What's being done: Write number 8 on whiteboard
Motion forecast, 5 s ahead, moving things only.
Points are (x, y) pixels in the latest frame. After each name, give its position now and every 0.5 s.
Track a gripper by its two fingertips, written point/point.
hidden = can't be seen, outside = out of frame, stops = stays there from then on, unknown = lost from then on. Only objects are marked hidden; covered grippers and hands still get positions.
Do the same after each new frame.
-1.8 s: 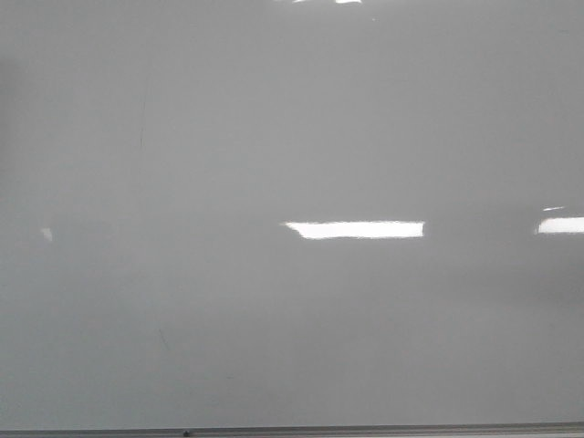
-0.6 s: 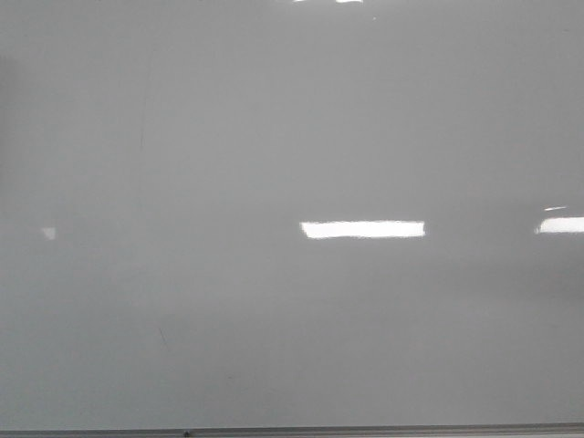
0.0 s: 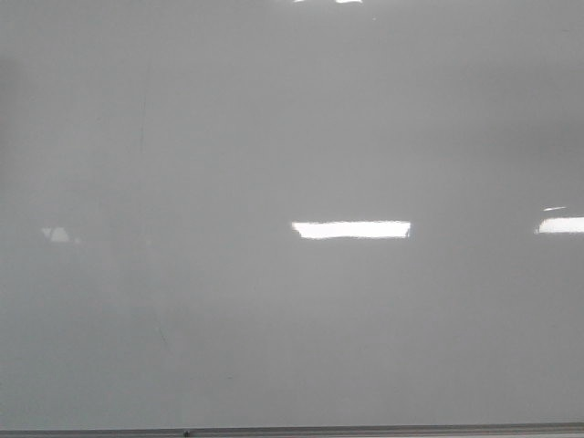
whiteboard marker with taped red piece: hidden hidden hidden hidden hidden hidden hidden hidden (177, 121) (270, 177) (276, 179)
robot's left gripper: outside outside outside outside outside outside outside outside (152, 168)/(152, 175) (224, 223)/(221, 235) (233, 214)/(232, 226)
robot's right gripper: outside outside outside outside outside outside outside outside outside (363, 153)/(369, 122) (320, 137)/(330, 122)

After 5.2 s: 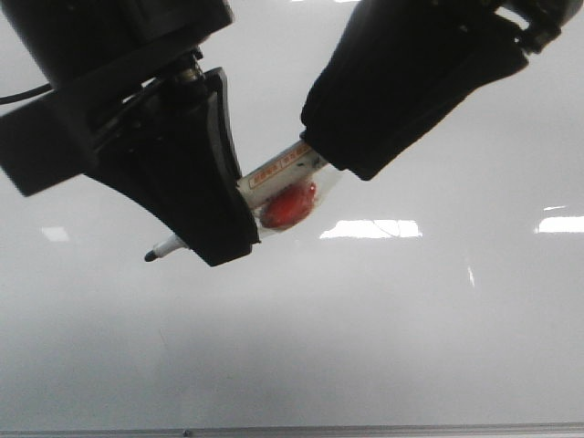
whiteboard marker with taped red piece: (278, 178) (288, 181) (551, 78) (515, 38) (451, 24) (478, 114) (437, 86) (444, 13) (431, 69) (426, 87) (425, 86)
robot's left gripper: (233, 214)/(232, 226) (231, 179)/(228, 221) (25, 63)/(37, 83) (1, 62)/(19, 80) (2, 61)/(20, 79) (6, 58)/(24, 75) (8, 55)/(28, 72) (9, 55)/(28, 72) (193, 63)/(196, 92) (343, 134)/(363, 171) (360, 146)/(367, 158)
robot's right gripper: (323, 134)/(331, 122) (331, 140)/(336, 130) outside (557, 3)/(578, 6) outside (504, 93)/(524, 93) (470, 56)/(491, 57) outside (509, 16)/(506, 11) (506, 15)/(498, 11) (502, 13)/(494, 6)

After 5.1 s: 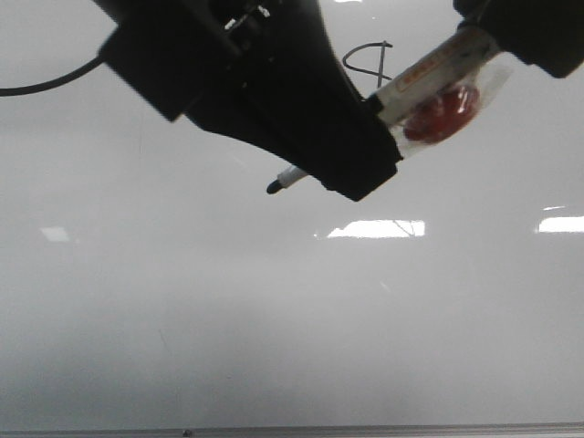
whiteboard marker with taped red piece: (425, 86) (144, 33) hidden hidden hidden hidden hidden hidden hidden hidden hidden
robot's left gripper: (361, 147)/(367, 159) (104, 72)/(115, 76) outside outside outside outside outside stops
robot's right gripper: (503, 13)/(492, 4) outside outside outside outside outside stops

